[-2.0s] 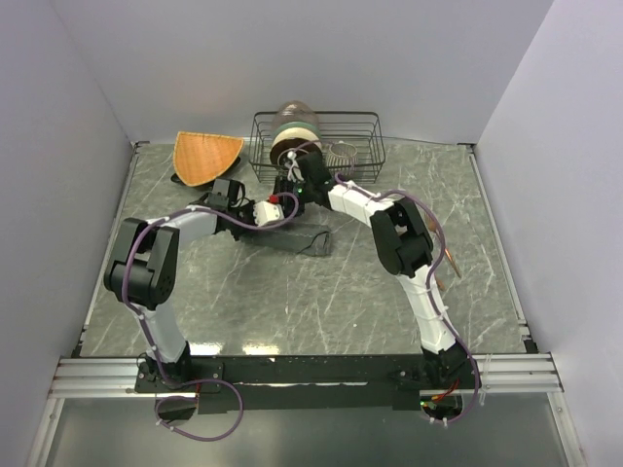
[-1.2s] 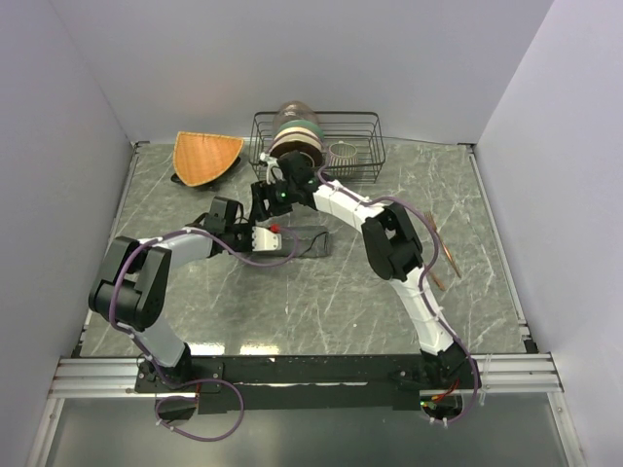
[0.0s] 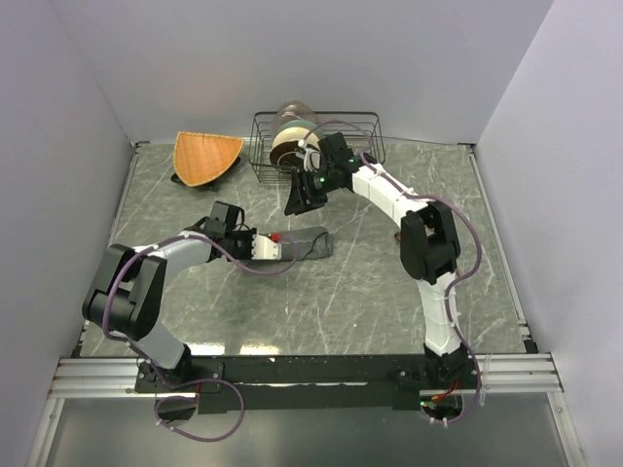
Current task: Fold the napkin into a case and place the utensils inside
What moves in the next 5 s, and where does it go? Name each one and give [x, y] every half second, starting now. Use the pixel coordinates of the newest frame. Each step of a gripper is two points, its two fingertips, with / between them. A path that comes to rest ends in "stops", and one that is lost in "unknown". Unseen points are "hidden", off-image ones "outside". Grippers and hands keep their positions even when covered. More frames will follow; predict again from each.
robot's left gripper: [251, 248]/[251, 250] [251, 250]/[251, 254] [251, 241]/[251, 256] [237, 195]/[245, 213] [242, 187]/[249, 194] [258, 230]/[263, 236] [263, 239]/[267, 243] [267, 243]/[267, 243] [265, 237]/[265, 237] [265, 237]/[265, 237] [268, 232]/[268, 232]
robot's right gripper: [285, 215]/[293, 214] [285, 244]/[291, 244] [285, 243]/[290, 243] [285, 243]/[290, 243] [284, 242]/[290, 242] [285, 241]/[290, 240] [285, 241]/[290, 240] [284, 240]/[289, 240] [297, 210]/[313, 205] [284, 219]/[293, 203] [281, 234]/[287, 218]

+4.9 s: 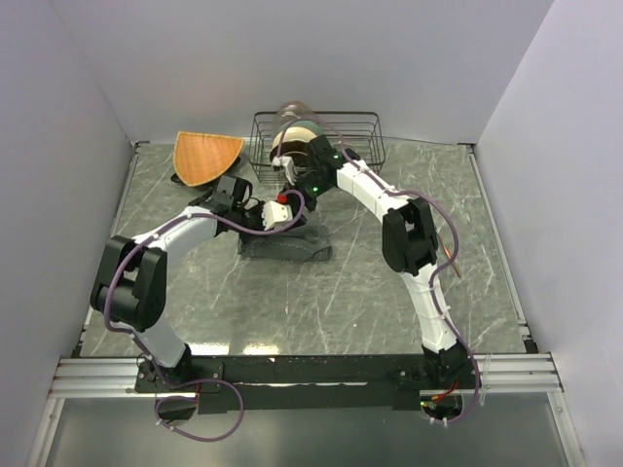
gray cloth napkin: [285, 243] [286, 242] [286, 241] [285, 240] [294, 233] [294, 239] [296, 250] [297, 254] [297, 255] [299, 257] [301, 259]
robot's left gripper: [268, 235]/[268, 235] [269, 234]/[269, 234] [270, 232]/[270, 232] [268, 228]/[269, 233] [250, 199]/[257, 211] [208, 187]/[220, 192] [213, 207]/[223, 211] [230, 219]/[238, 223] [256, 231]/[259, 234] [258, 253]/[260, 255] [255, 249]/[256, 251]
robot's right gripper: [283, 230]/[289, 214] [280, 243]/[284, 227] [281, 238]/[282, 236] [282, 238]/[282, 238] [289, 230]/[289, 230] [290, 240]/[290, 240] [292, 262]/[293, 256] [290, 281]/[290, 251] [302, 219]/[307, 207] [324, 269]/[329, 265] [323, 265]/[331, 257]

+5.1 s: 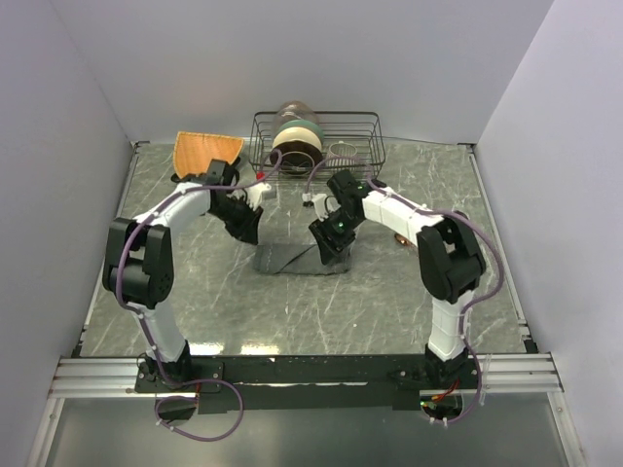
gray cloth napkin: [302, 259] [301, 260] [305, 257] [310, 254] [319, 271] [313, 269] [300, 267] stops
copper spoon: [420, 260] [420, 260] [420, 260] [420, 260] [420, 260] [420, 260] hidden [420, 260] [420, 260] [402, 244] [356, 205]
robot's left gripper: [256, 242]/[258, 244] [264, 251]/[266, 253] [265, 229]/[269, 235] [269, 240]/[272, 245] [287, 281]/[287, 286] [252, 191]/[263, 204] [224, 151]/[253, 168] [226, 102]/[258, 119] [248, 140]/[273, 155] [252, 159]/[274, 171] [266, 141]/[280, 145]
robot's right gripper: [324, 263]/[331, 256] [335, 274]/[340, 270] [337, 268]/[346, 262] [343, 250]/[355, 242] [366, 263]/[370, 262] [344, 247]/[349, 244] [311, 222]/[324, 214] [374, 194]/[398, 180] [413, 269]/[429, 260] [420, 260]/[420, 260] [351, 164]/[351, 164]

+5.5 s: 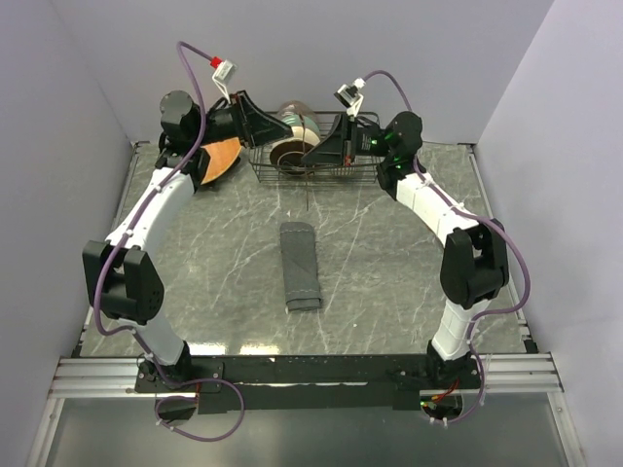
copper spoon: [306, 161] [302, 163] [301, 163] [299, 160] [296, 159] [292, 195] [287, 220] [289, 221] [290, 224] [288, 238] [289, 248]
robot's left gripper: [291, 128]/[293, 132] [294, 137]/[293, 138] [301, 138]/[301, 139] [302, 143]/[302, 143] [293, 132]/[293, 132] [289, 190]/[289, 190] [288, 206]/[288, 206] [290, 203]/[290, 203] [289, 213]/[289, 213] [288, 230]/[288, 230] [291, 241]/[291, 241]
robot's right gripper: [301, 160]/[301, 160] [299, 164]/[299, 164] [295, 167]/[295, 167] [295, 168]/[295, 168] [323, 161]/[336, 158] [345, 214]/[363, 208] [354, 219]/[372, 213] [354, 220]/[373, 214] [356, 221]/[375, 215] [356, 227]/[374, 222] [362, 229]/[381, 225]

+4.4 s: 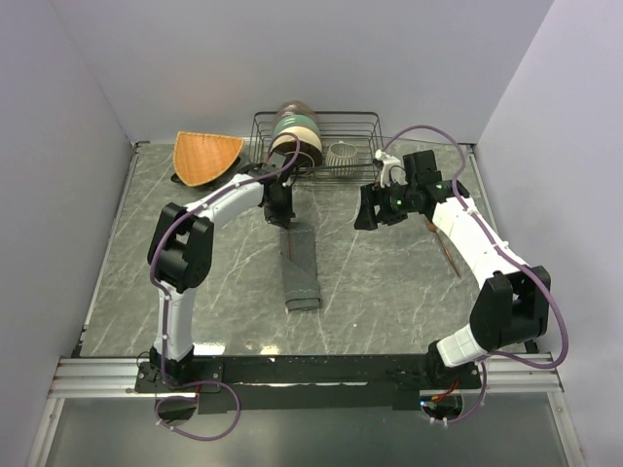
copper spoon: [288, 236] [289, 246] [291, 256] stops
copper fork: [442, 243] [442, 243] [442, 243] [442, 243] [442, 243] [445, 240] [393, 174] [346, 157] [334, 147] [319, 133] [314, 130]
robot's left gripper: [288, 227]/[288, 227] [291, 239]/[291, 239] [292, 250]/[293, 250] [286, 232]/[299, 230] [277, 179]/[292, 176] [267, 171]/[281, 169] [286, 139]/[304, 136] [326, 139]/[339, 140] [336, 141]/[338, 140] [323, 126]/[323, 126] [321, 127]/[321, 127]
robot's right gripper: [356, 226]/[374, 220] [358, 231]/[377, 226] [377, 229]/[396, 227] [413, 235]/[432, 235] [434, 251]/[451, 249] [447, 251]/[447, 251] [399, 188]/[399, 188] [346, 172]/[346, 172] [334, 162]/[334, 162] [319, 153]/[332, 145] [311, 161]/[313, 160]

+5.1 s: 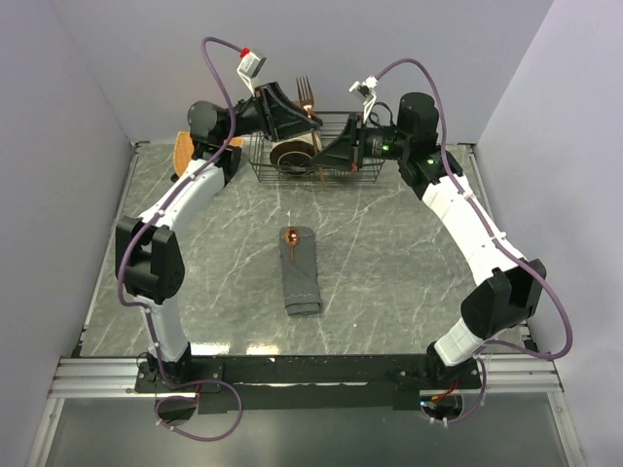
copper fork: [313, 129] [324, 128] [320, 131] [320, 132] [320, 132] [321, 134] [319, 137] [318, 138] [313, 165] [308, 194] [303, 219]
robot's left gripper: [321, 122]/[320, 125] [303, 107]/[312, 108] [309, 127]/[316, 126] [309, 129]/[316, 129] [302, 129]/[309, 128] [309, 122]/[313, 123] [312, 125]/[319, 125] [316, 129]/[319, 129] [308, 137]/[308, 137] [301, 185]/[301, 185] [302, 212]/[302, 212]
robot's right gripper: [311, 160]/[311, 160] [320, 154]/[320, 154] [319, 157]/[319, 157] [319, 157]/[319, 157] [321, 156]/[321, 156] [320, 161]/[320, 161] [320, 163]/[320, 163] [320, 164]/[320, 164] [317, 173]/[340, 162] [356, 183]/[384, 176] [363, 190]/[392, 184]

